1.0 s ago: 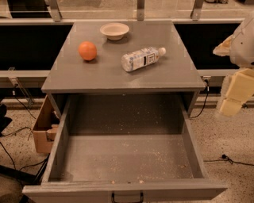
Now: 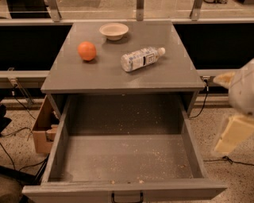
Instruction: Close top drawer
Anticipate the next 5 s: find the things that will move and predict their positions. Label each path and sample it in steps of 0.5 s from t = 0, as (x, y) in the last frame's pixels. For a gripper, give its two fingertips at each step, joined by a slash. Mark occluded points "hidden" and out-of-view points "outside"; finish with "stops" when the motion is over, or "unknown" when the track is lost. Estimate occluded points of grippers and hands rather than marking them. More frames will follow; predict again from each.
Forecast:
grey top drawer with black handle: (125, 147) (125, 147) (125, 147) (125, 147) (125, 147) (125, 145) (125, 138) (125, 132) (125, 128) (125, 122) (125, 118)
robot gripper with yellow fingers: (214, 80)/(218, 154) (214, 122)/(211, 183) (211, 184)/(210, 201) outside outside outside (162, 201)/(164, 201) (156, 190)/(157, 193) (149, 172)/(150, 175) (146, 157)/(147, 160) (142, 139)/(144, 142)

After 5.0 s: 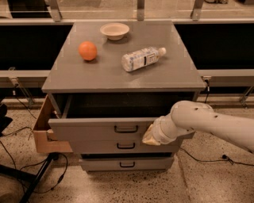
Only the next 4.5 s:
robot gripper with yellow fingers: (142, 139)/(144, 142) (141, 136)/(142, 139) (140, 133)/(141, 136) (140, 131)/(141, 133) (139, 130)/(140, 133) (141, 119)/(143, 154) (140, 122)/(141, 150) (141, 132)/(141, 149) (145, 154)/(146, 161) (165, 137)/(167, 144)

